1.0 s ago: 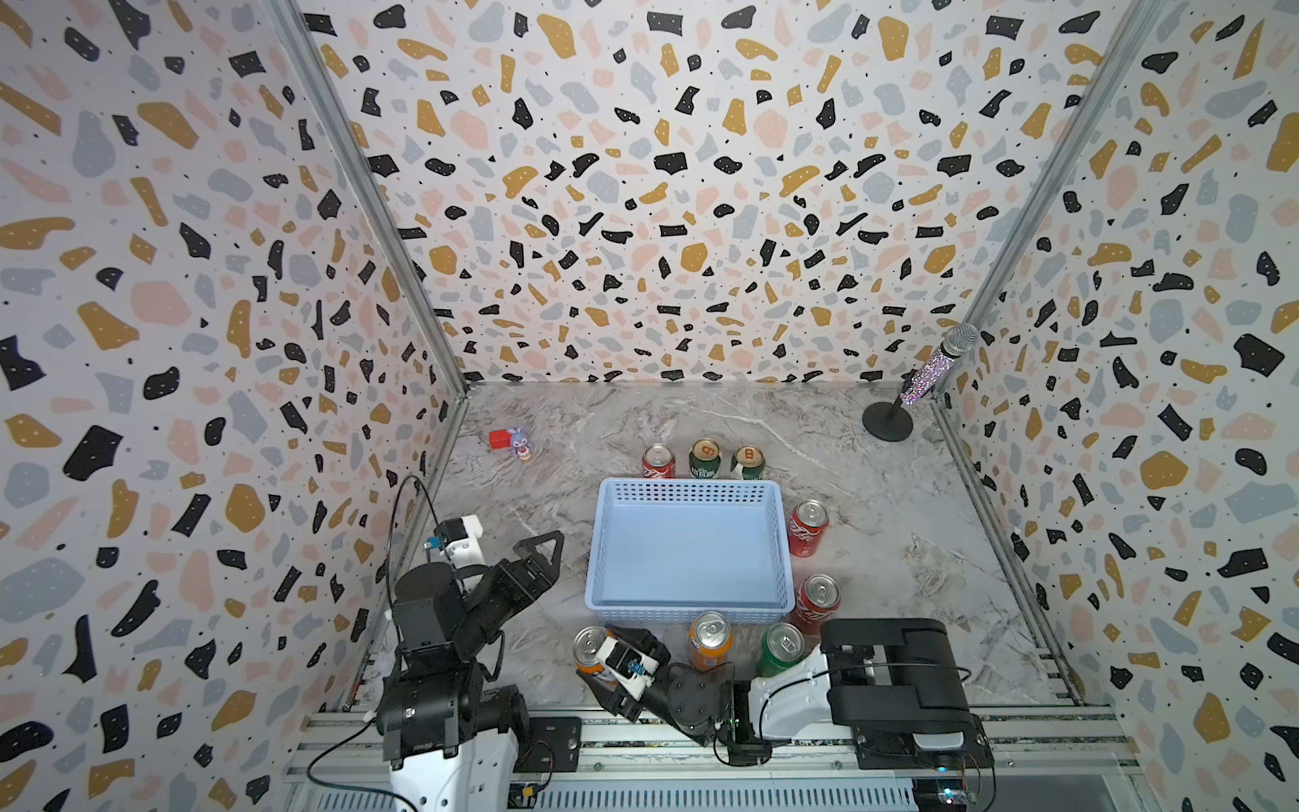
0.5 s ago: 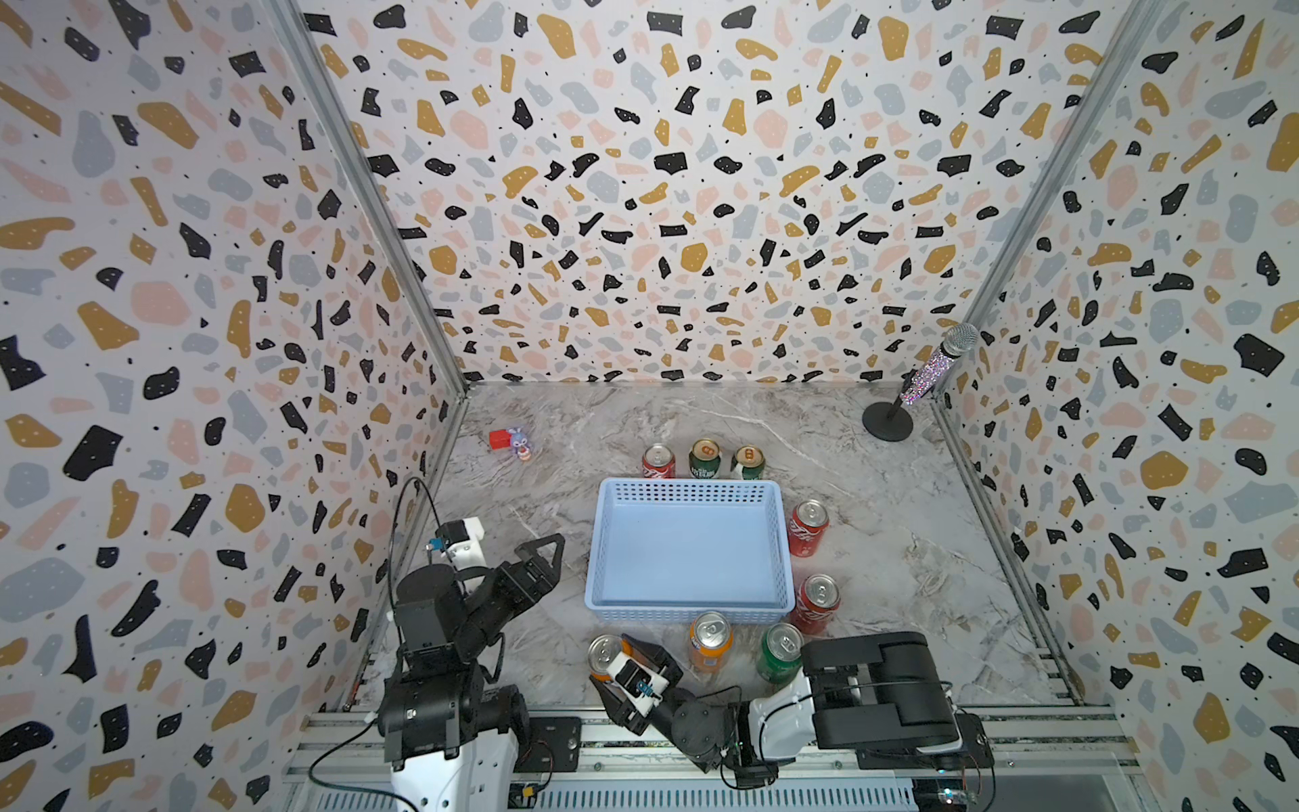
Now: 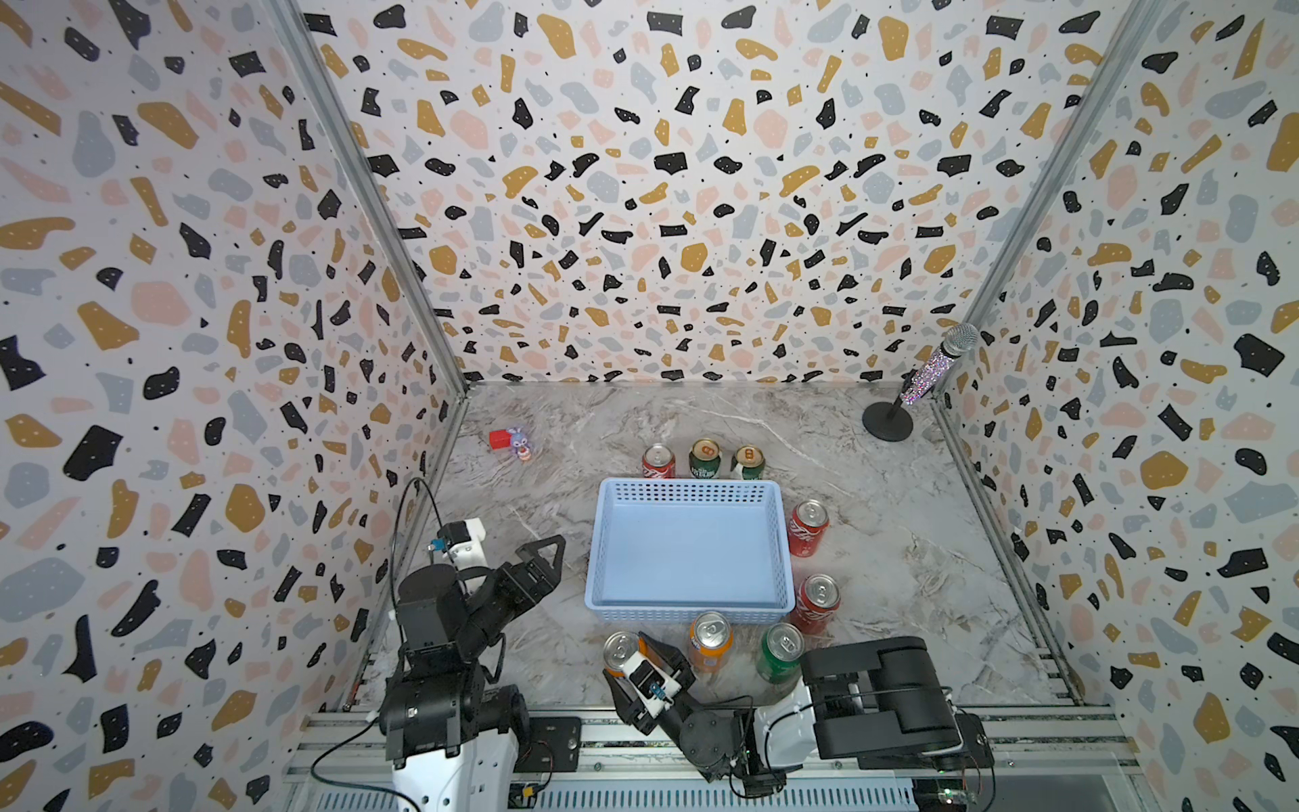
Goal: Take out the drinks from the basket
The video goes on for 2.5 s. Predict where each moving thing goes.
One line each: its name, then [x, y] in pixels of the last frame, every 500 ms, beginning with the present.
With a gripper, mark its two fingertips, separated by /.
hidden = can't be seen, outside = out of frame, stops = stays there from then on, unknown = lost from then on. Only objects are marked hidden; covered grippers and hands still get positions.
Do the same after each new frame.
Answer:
left gripper: [564, 536]/[560, 572] [562, 533]/[560, 569] [544, 507]/[555, 541] [552, 501]/[574, 516] [518, 512]/[552, 512] [528, 516]/[552, 516]
right gripper: [603, 672]/[639, 633] [619, 648]/[663, 612] [743, 541]/[764, 559] [850, 479]/[846, 520] [875, 512]/[909, 512] [883, 514]/[907, 516]

